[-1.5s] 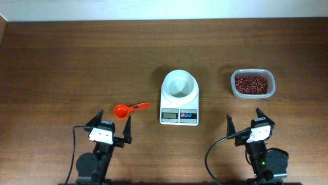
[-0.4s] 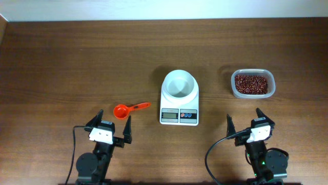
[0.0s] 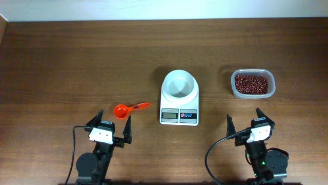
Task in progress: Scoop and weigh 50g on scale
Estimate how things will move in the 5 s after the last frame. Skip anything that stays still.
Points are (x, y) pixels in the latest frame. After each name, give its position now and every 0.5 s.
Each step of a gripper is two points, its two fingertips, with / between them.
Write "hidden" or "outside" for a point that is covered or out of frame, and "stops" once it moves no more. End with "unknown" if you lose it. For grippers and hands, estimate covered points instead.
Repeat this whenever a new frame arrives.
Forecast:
orange measuring scoop: (129, 109) (129, 109) (129, 109) (129, 109) (129, 109) (129, 109) (127, 109) (124, 109) (121, 109) stops
robot's left gripper: (100, 111)/(127, 116) (101, 111)/(127, 116) (96, 116)/(125, 120) (93, 92)/(124, 96) (98, 114)/(120, 100) (113, 126)/(116, 107) (121, 119)/(121, 119) (112, 107)/(112, 107) (105, 105)/(105, 105) stops

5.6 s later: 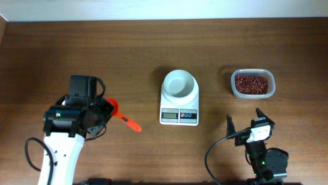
orange measuring scoop: (120, 114) (121, 115) (122, 117) (133, 122) (151, 130) (152, 133) (153, 136) (156, 136) (165, 136) (173, 136) (190, 126)
robot's left gripper: (105, 114)/(105, 114) (106, 116)/(106, 116) (106, 122)/(106, 122) (121, 132)/(121, 132) (140, 137)/(140, 137) (138, 141)/(138, 141) (138, 142)/(138, 142) (137, 143)/(138, 140) (135, 136)/(143, 123) (122, 125)/(144, 107) (131, 118)/(136, 115)
robot's right gripper: (228, 115)/(256, 109) (218, 120)/(233, 115) (210, 126)/(218, 126) (187, 133)/(195, 135) (156, 135)/(162, 136) (155, 133)/(158, 134) (154, 137)/(156, 137) (155, 138)/(155, 138) (157, 144)/(157, 144) (174, 139)/(174, 139) (192, 126)/(192, 126)

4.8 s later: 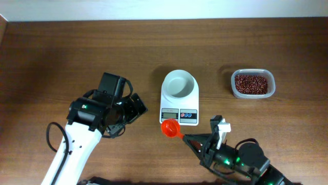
orange measuring scoop: (179, 134) (208, 115) (223, 105) (223, 105) (223, 105) (223, 105) (223, 106) (222, 110) (222, 113) (222, 115) (222, 117)
robot's left gripper: (122, 125)/(143, 108) (149, 116)/(149, 116) (179, 115)/(179, 115) (180, 115)/(180, 115) (181, 113)/(181, 113) (181, 113)/(181, 113) (177, 117)/(177, 117) (129, 118)/(158, 117) (138, 107)/(158, 127) (134, 100)/(153, 123) (136, 102)/(154, 125)
robot's right gripper: (185, 137)/(185, 137) (219, 108)/(219, 108) (226, 110)/(226, 110) (226, 110)/(226, 110) (227, 110)/(227, 110) (227, 110)/(227, 110) (226, 111)/(226, 111) (226, 114)/(226, 114) (226, 117)/(226, 117) (226, 118)/(226, 118) (226, 120)/(226, 120)

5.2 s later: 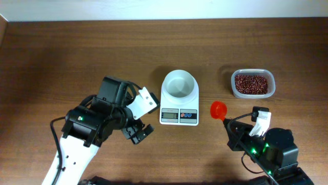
orange measuring scoop: (222, 117) (222, 118) (223, 119) (223, 120) (223, 122) (227, 119) (232, 116) (236, 113) (241, 112) (249, 113) (243, 106)
robot's right gripper: (226, 120)/(226, 120) (226, 121)/(226, 121) (226, 122)/(226, 122) (226, 123)/(226, 123) (226, 125)/(226, 125) (226, 127)/(226, 127) (233, 122)/(233, 122) (237, 113)/(237, 113) (241, 113)/(241, 113) (248, 117)/(248, 117) (243, 109)/(243, 109)

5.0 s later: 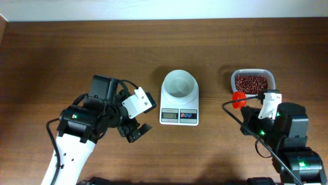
orange measuring scoop: (242, 105) (242, 105) hidden hidden (252, 84) (253, 84) (251, 84) (249, 85) (247, 85) (248, 89) (258, 90)
robot's left gripper: (135, 103)/(149, 127) (135, 103)/(149, 127) (135, 103)/(149, 127) (135, 103)/(149, 127) (121, 99)/(138, 121) (127, 99)/(140, 123) (130, 99)/(142, 123) (133, 98)/(144, 123) stops
robot's right gripper: (243, 108)/(243, 108) (251, 106)/(251, 106) (257, 90)/(257, 90) (249, 81)/(249, 81) (253, 84)/(253, 84) (252, 84)/(252, 84) (251, 84)/(251, 84) (248, 86)/(248, 86) (247, 86)/(247, 86) (237, 90)/(237, 90) (266, 93)/(266, 93)

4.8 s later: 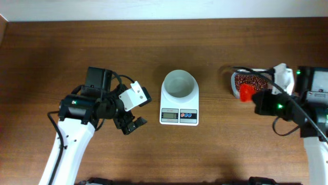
orange measuring scoop: (253, 96) (266, 82) (263, 84) (259, 86) (263, 87) (269, 86) (271, 84) (272, 81) (238, 79) (206, 78) (195, 76)
robot's right gripper: (254, 97)/(254, 97) (266, 84)/(266, 84) (261, 86)/(261, 86) (253, 88)/(253, 88) (265, 88)/(265, 88) (272, 88)/(272, 88) (279, 87)/(279, 87) (279, 84)/(279, 84) (243, 79)/(243, 79) (211, 79)/(211, 79) (200, 74)/(200, 74)

